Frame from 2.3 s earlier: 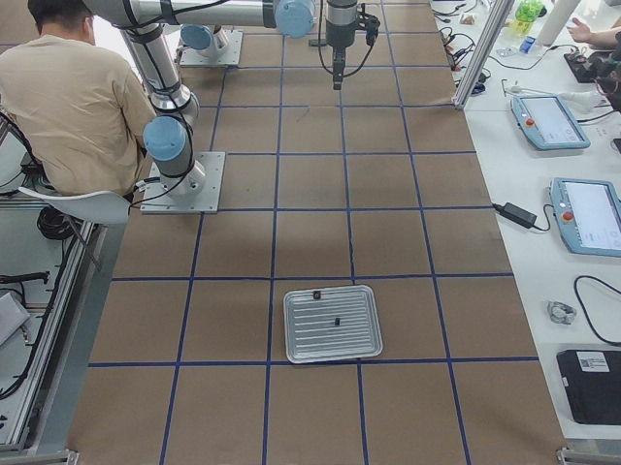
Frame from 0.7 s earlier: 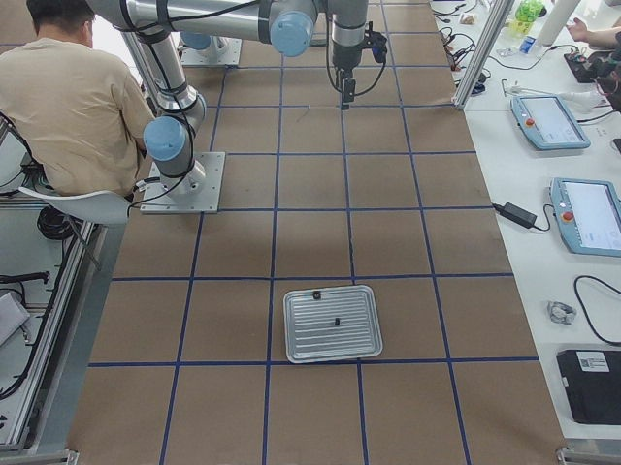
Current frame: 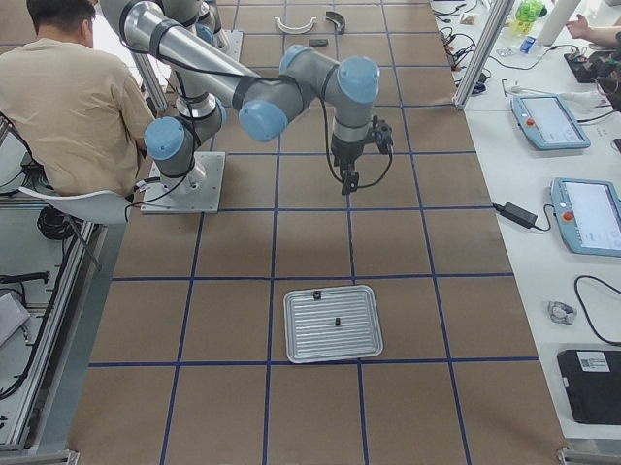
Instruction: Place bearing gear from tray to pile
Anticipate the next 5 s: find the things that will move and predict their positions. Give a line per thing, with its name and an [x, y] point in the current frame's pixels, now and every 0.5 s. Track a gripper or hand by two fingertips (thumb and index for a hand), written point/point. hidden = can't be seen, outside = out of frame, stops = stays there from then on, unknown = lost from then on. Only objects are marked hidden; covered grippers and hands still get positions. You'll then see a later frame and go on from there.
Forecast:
small black gear: [337, 321] hidden hidden hidden hidden hidden hidden hidden hidden [370, 234] [363, 172]
robot's right gripper: [339, 164]/[346, 190] [338, 249]/[347, 278] [334, 295]/[340, 326] [340, 306]/[342, 336] [339, 310]/[340, 337] [338, 312]/[339, 335] [338, 317]/[339, 332] [337, 318]/[338, 326] [348, 295]/[349, 303] [372, 233]/[373, 240] [360, 165]/[360, 171]

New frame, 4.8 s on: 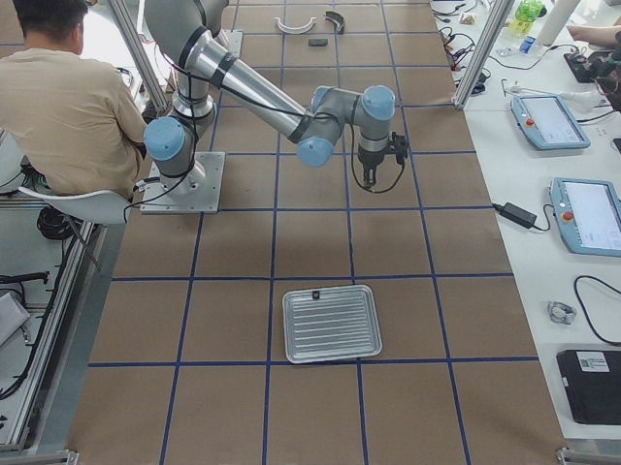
small black gear: [370, 185] [352, 149] [334, 114] hidden hidden hidden hidden hidden hidden hidden [323, 103]
seated person's right hand: outside outside [114, 116]/[116, 110] [116, 118]/[119, 112] [122, 122]/[125, 115] [125, 124]/[129, 117] [122, 124]/[127, 118] [121, 125]/[126, 119] [121, 124]/[126, 117] stops
bystander's hand: [576, 26]/[568, 29] [576, 27]/[568, 29] [576, 28]/[568, 30] [576, 28]/[568, 30] [576, 28]/[568, 30] [577, 28]/[568, 30] [577, 29]/[569, 31] [580, 40]/[571, 37] stops
robot's left gripper: outside outside outside outside outside outside outside [332, 27]/[332, 40] [331, 67]/[331, 81] [325, 86]/[323, 101] [325, 93]/[323, 107]
robot's right gripper: [368, 187]/[369, 193] [350, 130]/[349, 135] [332, 100]/[330, 105] [323, 94]/[321, 98] [329, 94]/[326, 105] [346, 104]/[347, 121] [350, 123]/[353, 141] [345, 153]/[348, 175] [332, 199]/[339, 225] [317, 232]/[326, 260] [298, 264]/[314, 290]

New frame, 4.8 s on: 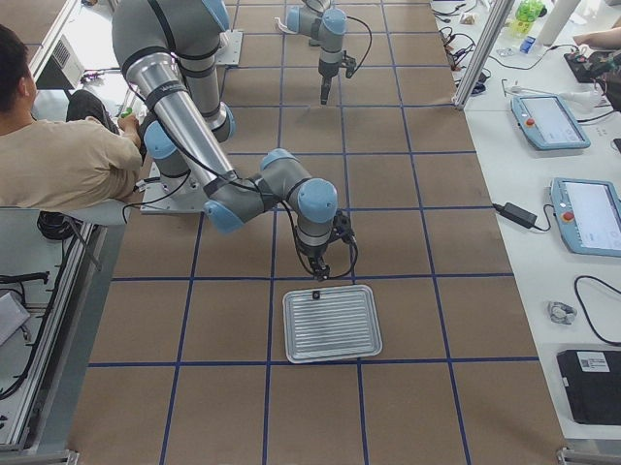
small black gear: [323, 103] [323, 103] [323, 104] [325, 100] [335, 83] [344, 65] [343, 41] [338, 32] [334, 31] [329, 30] [324, 35]
robot's left gripper: [325, 91]/[323, 106] [324, 96]/[322, 109] [323, 98]/[321, 110] [324, 99]/[322, 108] [328, 99]/[327, 103] [343, 72]/[343, 76] [344, 42]/[344, 45] [334, 27]/[334, 30] [326, 29]/[327, 31] [326, 31]/[326, 34] [327, 31]/[327, 37]
robot's right gripper: [303, 253]/[317, 280] [305, 282]/[328, 305] [322, 299]/[350, 313] [307, 290]/[335, 299] [307, 295]/[333, 300] [305, 298]/[327, 302] [306, 298]/[324, 301] [306, 297]/[323, 301] [307, 297]/[323, 301] stops

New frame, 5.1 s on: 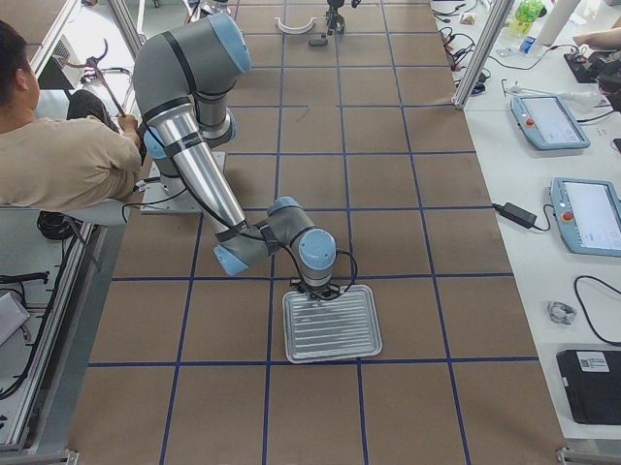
black bearing gear: [316, 294] [326, 274] [337, 253] [338, 200] [338, 140] [329, 112] [319, 89] stops
seated person's left hand: [98, 122]/[93, 117] [98, 122]/[94, 117] [99, 121]/[94, 116] [105, 117]/[101, 110] [112, 111]/[109, 103] [113, 109]/[110, 100] [113, 108]/[110, 99] [111, 110]/[110, 102] [108, 115]/[106, 106] stops
seated person's right hand: [119, 120]/[126, 114] [120, 122]/[127, 116] [121, 124]/[127, 118] [120, 123]/[126, 117] [118, 122]/[124, 116] [117, 119]/[122, 112] [116, 115]/[120, 108] stops
robot's left gripper: [327, 30]/[327, 38] [332, 22]/[332, 33] [337, 6]/[338, 18] outside outside outside outside outside outside [334, 5]/[335, 18] [328, 44]/[328, 58]
robot's right gripper: [311, 299]/[318, 300] [314, 297]/[322, 299] [330, 257]/[337, 260] [349, 191]/[355, 196] [337, 139]/[340, 144] [319, 101]/[320, 106] [316, 86]/[316, 91] [316, 88]/[317, 92] [320, 83]/[322, 96] [326, 85]/[331, 103] [331, 89]/[338, 108]

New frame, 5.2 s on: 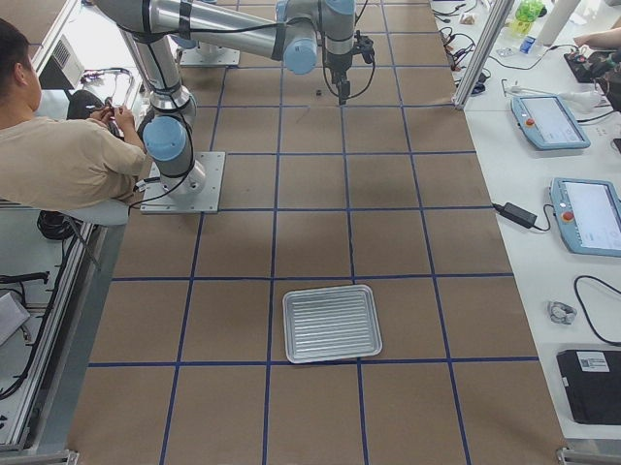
robot's left gripper: [326, 58]/[325, 72] [317, 78]/[315, 92] [318, 84]/[317, 98] [321, 88]/[319, 99] [321, 93]/[320, 98] [321, 93]/[321, 97] [330, 78]/[330, 82] [334, 51]/[334, 54] [324, 33]/[324, 36] [314, 29]/[314, 32] [313, 32]/[314, 35]
robot's right gripper: [334, 84]/[341, 104] [328, 69]/[334, 89] [322, 71]/[327, 90] [322, 71]/[324, 91] stops

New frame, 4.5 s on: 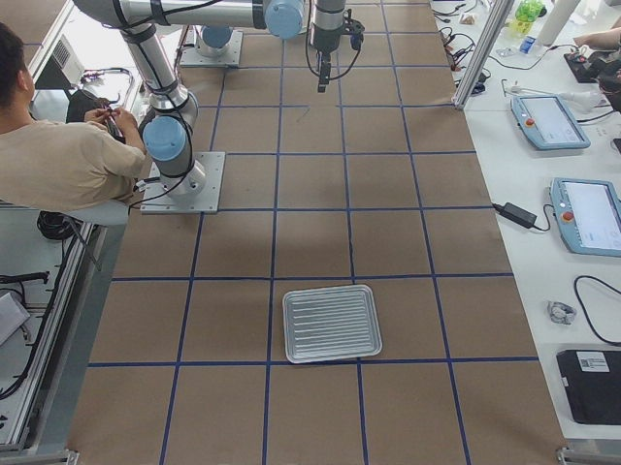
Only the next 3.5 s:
robot's left gripper: [314, 29]/[314, 32] [313, 32]/[314, 35] [313, 33]/[313, 37] [315, 23]/[316, 34] outside/[323, 7] outside outside outside

